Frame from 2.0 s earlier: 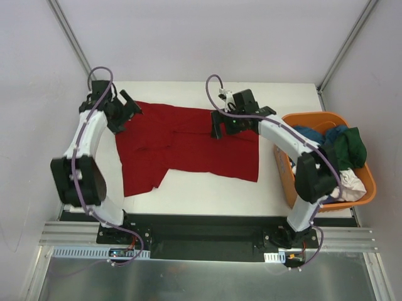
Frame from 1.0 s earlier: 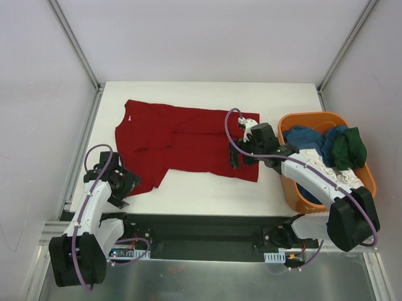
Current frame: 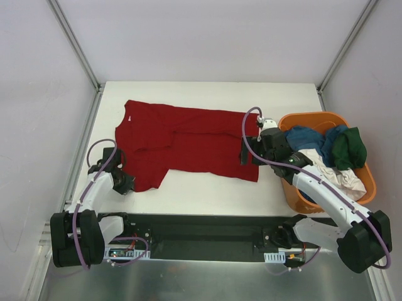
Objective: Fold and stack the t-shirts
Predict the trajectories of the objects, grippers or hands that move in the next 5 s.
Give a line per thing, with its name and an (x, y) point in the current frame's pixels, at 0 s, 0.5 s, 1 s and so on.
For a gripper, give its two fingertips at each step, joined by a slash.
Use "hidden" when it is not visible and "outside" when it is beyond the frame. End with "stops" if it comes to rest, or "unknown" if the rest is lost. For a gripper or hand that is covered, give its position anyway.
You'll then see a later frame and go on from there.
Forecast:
dark red t-shirt: (180, 142) (180, 142) (180, 142) (180, 142) (180, 142) (180, 142) (181, 139) (183, 134) (185, 130) (187, 129) (188, 128)
robot's left gripper: (132, 190)/(132, 189) (128, 186)/(129, 186) (130, 186)/(130, 185) (131, 185)/(131, 184) (132, 184)/(132, 184) (133, 181)/(133, 181) (133, 160)/(134, 160) (136, 140)/(136, 139) (137, 119)/(137, 119) (142, 109)/(143, 108) (137, 118)/(151, 104)
robot's right gripper: (240, 156)/(260, 155) (238, 173)/(260, 172) (240, 178)/(261, 177) (246, 180)/(261, 180) (249, 180)/(255, 180) (252, 177)/(252, 177) (250, 163)/(250, 163) (255, 150)/(255, 150) (258, 143)/(258, 143) (257, 137)/(258, 137) (241, 136)/(258, 135)

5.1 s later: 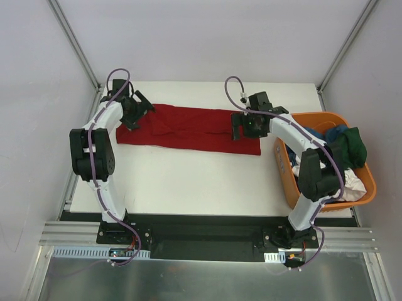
dark red t-shirt: (188, 128) (188, 128) (188, 128) (189, 128) (190, 127) (190, 127) (190, 127) (202, 134) (212, 141) stops
robot's left gripper: (141, 126)/(155, 112) (152, 135)/(158, 128) (155, 132)/(156, 131) (159, 119)/(159, 119) (175, 104)/(185, 99) (172, 106)/(190, 101) (159, 125)/(174, 116) (183, 112)/(196, 100) (208, 102)/(217, 90) (197, 87)/(209, 76) (168, 143)/(182, 135)
robot's right gripper: (233, 139)/(251, 137) (233, 151)/(252, 149) (237, 150)/(256, 148) (240, 150)/(259, 147) (241, 150)/(261, 148) (236, 136)/(255, 134) (222, 131)/(239, 130) (213, 170)/(229, 167) (193, 191)/(210, 182) (218, 173)/(239, 168) (232, 188)/(252, 184)

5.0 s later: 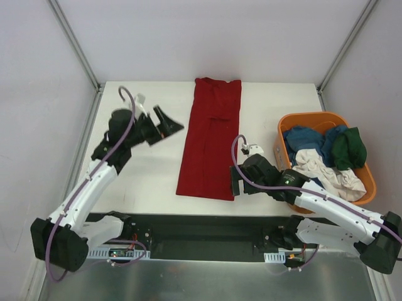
dark red t-shirt: (212, 141) (212, 141) (212, 141) (212, 141) (212, 141) (212, 143) (212, 145) (211, 153) (211, 157) (212, 147) (213, 138)
robot's left gripper: (169, 134)/(183, 126) (163, 190)/(178, 181) (165, 199)/(180, 189) (174, 194)/(179, 192) (181, 193)/(181, 193) (179, 199)/(180, 199) (179, 199)/(180, 199) (178, 212)/(178, 212) (180, 208)/(180, 207) (187, 187)/(187, 187) (191, 154)/(191, 154)
robot's right gripper: (231, 187)/(252, 183) (233, 194)/(253, 189) (230, 194)/(250, 190) (228, 194)/(248, 190) (229, 198)/(249, 194) (227, 202)/(245, 199) (232, 202)/(233, 202) (230, 215)/(230, 215) (230, 217)/(230, 217) (231, 192)/(231, 192) (232, 164)/(232, 164)

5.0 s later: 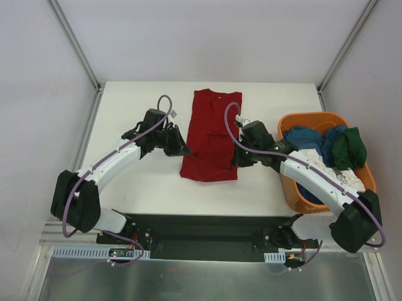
dark red t-shirt: (213, 137) (213, 135) (214, 134) (214, 134) (214, 134) (214, 134) (214, 134) (214, 134) (214, 134) (213, 134) (207, 150)
robot's left gripper: (191, 152)/(191, 152) (192, 137)/(192, 137) (194, 130)/(194, 129) (185, 134)/(199, 124) (172, 159)/(188, 150) (171, 178)/(186, 169) (180, 171)/(187, 166) (186, 167)/(186, 167) (186, 169)/(186, 169) (186, 169)/(186, 169) (179, 185)/(179, 184)
robot's right gripper: (232, 163)/(232, 163) (237, 151)/(237, 151) (237, 144)/(239, 144) (231, 137)/(244, 139) (227, 162)/(246, 163) (229, 175)/(248, 176) (231, 176)/(249, 177) (231, 178)/(250, 180) (234, 180)/(241, 181) (234, 174)/(235, 174) (228, 188)/(228, 188)

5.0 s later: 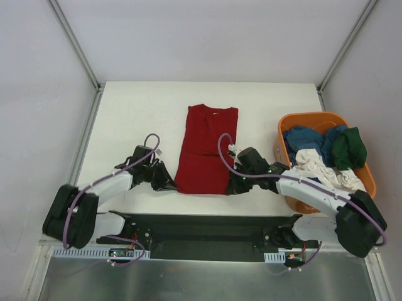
dark red t-shirt: (207, 151) (210, 168) (210, 161) (208, 156) (208, 152) (211, 149) (212, 148) (214, 147) (215, 148) (217, 158) (217, 164)
robot's left gripper: (177, 187)/(178, 186) (170, 189)/(171, 188) (168, 174)/(169, 174) (176, 141)/(176, 140) (185, 125)/(186, 124) (197, 117)/(198, 117) (194, 117)/(209, 108) (193, 122)/(209, 115) (191, 150)/(207, 142) (196, 171)/(213, 164) (199, 156)/(216, 150)
robot's right gripper: (227, 193)/(227, 193) (224, 209)/(224, 209) (229, 188)/(229, 188) (234, 163)/(234, 163) (236, 153)/(236, 153) (244, 145)/(244, 145) (244, 139)/(252, 142) (226, 135)/(243, 138) (224, 135)/(241, 139) (220, 138)/(236, 140) (219, 141)/(236, 141)

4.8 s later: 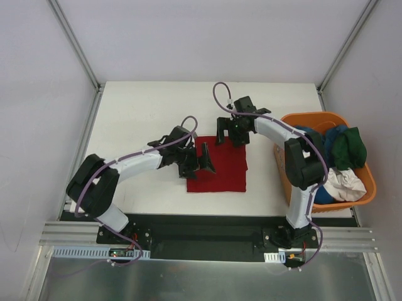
dark red t-shirt: (217, 164) (217, 164) (217, 164) (217, 164) (217, 164) (219, 164) (210, 156) (174, 131) (140, 108) (130, 103) (130, 103)
robot's left gripper: (198, 177)/(215, 171) (196, 142)/(211, 135) (199, 145)/(214, 138) (184, 141)/(201, 136) (178, 162)/(196, 156) (190, 164)/(197, 162) (194, 155)/(195, 155) (145, 121)/(146, 121) (114, 101)/(115, 101) (98, 96)/(117, 95) (110, 96)/(130, 89)
robot's right gripper: (216, 145)/(233, 145) (221, 150)/(237, 151) (228, 156)/(244, 159) (238, 149)/(255, 146) (247, 172)/(265, 170) (249, 173)/(268, 172) (249, 174)/(267, 173) (248, 176)/(267, 174) (250, 170)/(270, 170) (252, 165)/(271, 167) (248, 162)/(267, 162)

